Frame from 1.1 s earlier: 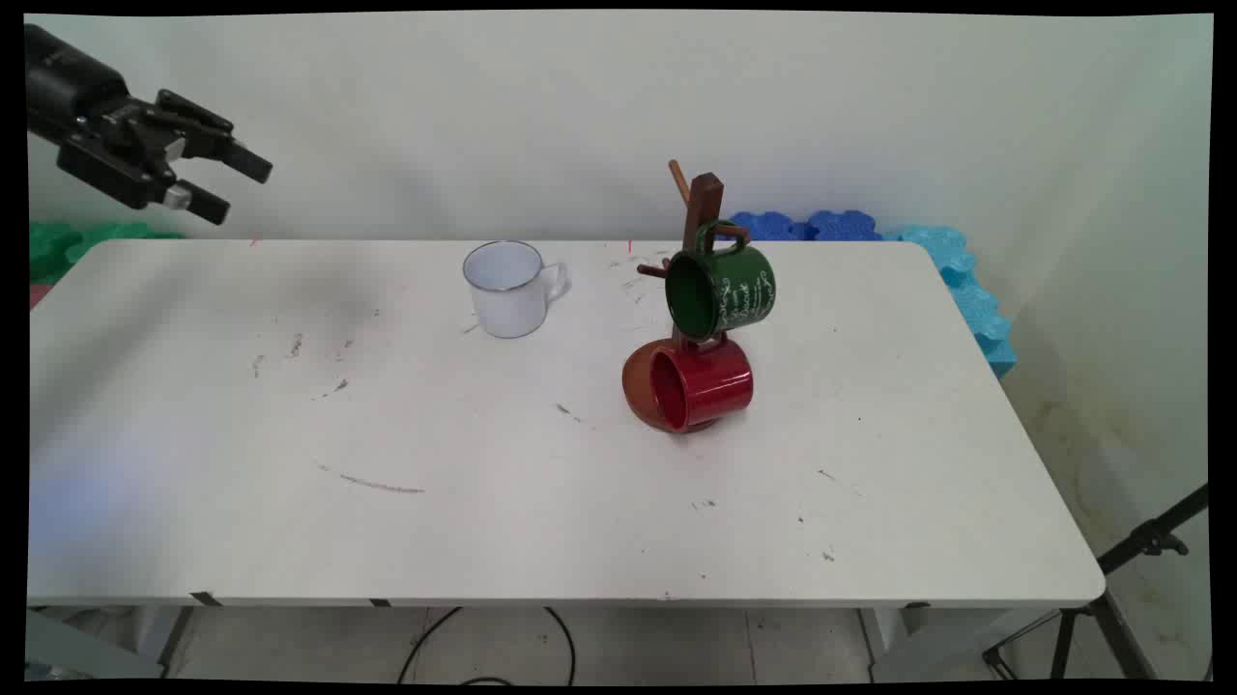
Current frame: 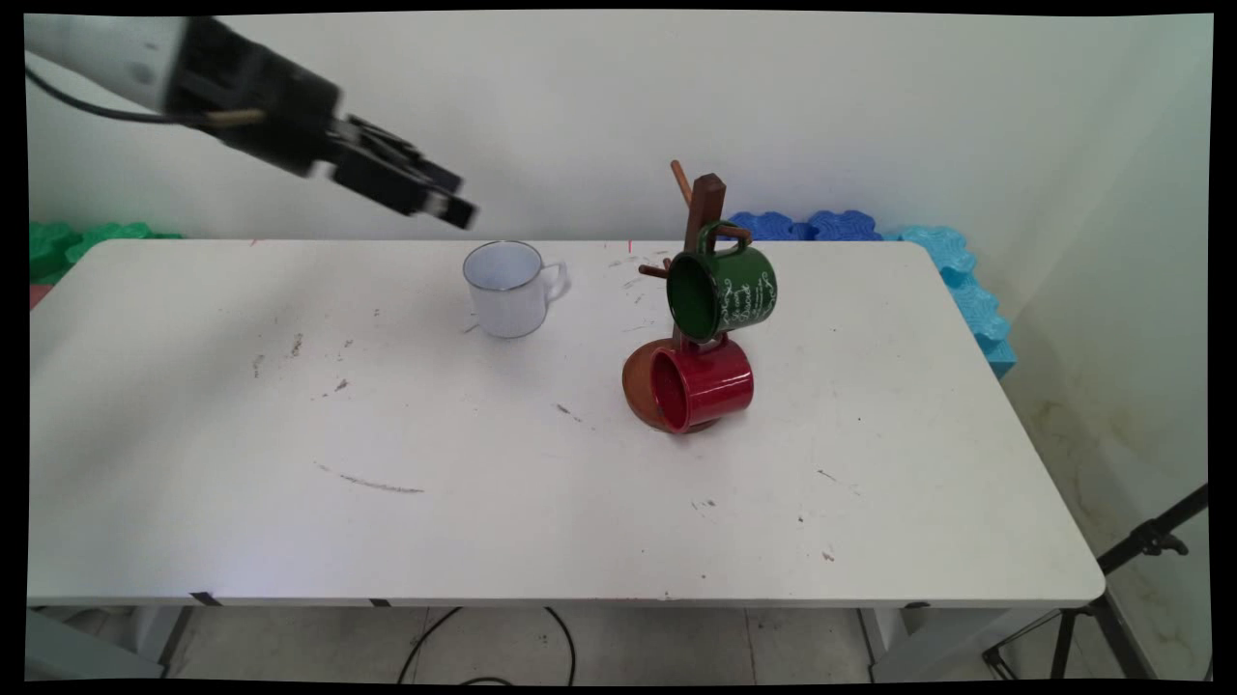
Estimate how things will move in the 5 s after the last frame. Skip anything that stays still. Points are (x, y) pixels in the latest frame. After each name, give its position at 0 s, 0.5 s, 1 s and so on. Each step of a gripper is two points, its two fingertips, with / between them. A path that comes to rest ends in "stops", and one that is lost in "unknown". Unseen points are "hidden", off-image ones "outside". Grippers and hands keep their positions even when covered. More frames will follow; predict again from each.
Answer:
green patterned mug: (721, 288) (721, 288) (721, 288) (721, 288) (721, 288) (726, 288) (737, 289) (748, 286) (735, 292) (717, 300) (626, 298)
black robot gripper: (466, 220)/(458, 187) (587, 268)/(574, 238) (699, 312)/(680, 283) (744, 329)/(715, 290) (770, 334)/(733, 290) (772, 328)/(742, 294) (758, 315)/(749, 304) (767, 311)/(761, 303) (750, 320)/(745, 312) (725, 332)/(723, 323) (625, 331)/(626, 321)

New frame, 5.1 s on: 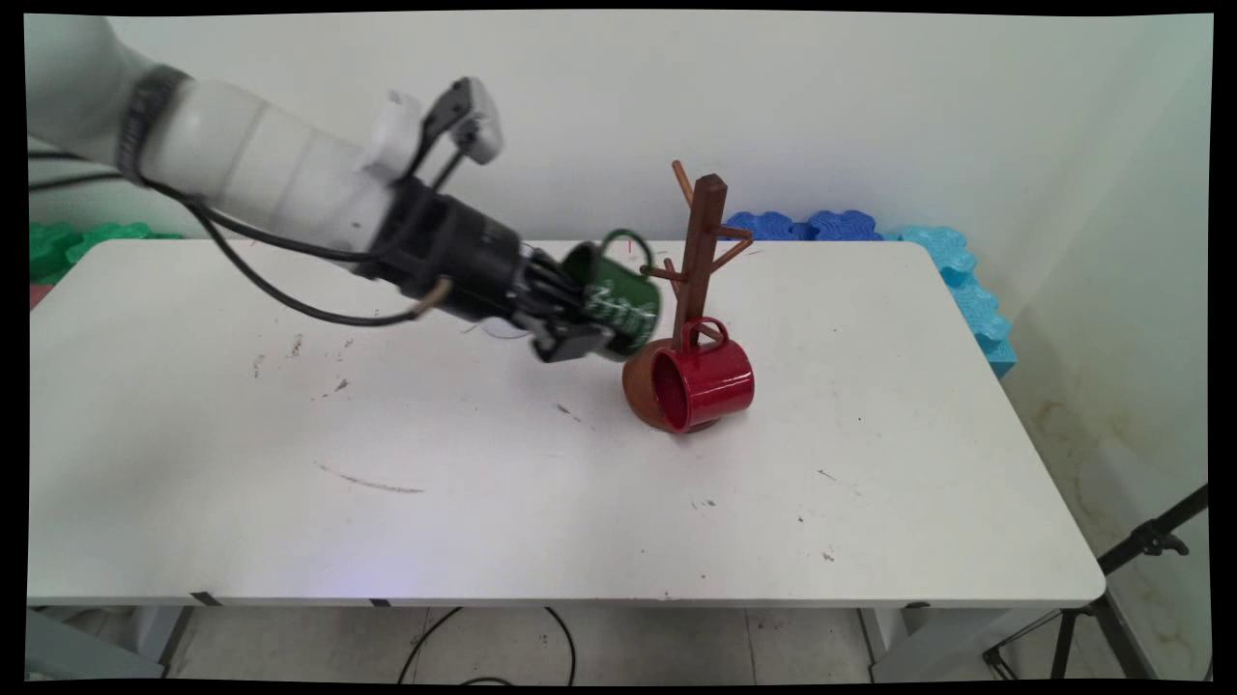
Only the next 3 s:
green patterned mug: (609, 297) (511, 294) (462, 303) (458, 320) (465, 334) (473, 346) (480, 358)
black robot gripper: (607, 330)/(609, 320) (504, 327)/(507, 319) (454, 336)/(458, 328) (451, 353)/(454, 345) (460, 368)/(462, 359) (468, 381)/(470, 371) (476, 394)/(478, 383)

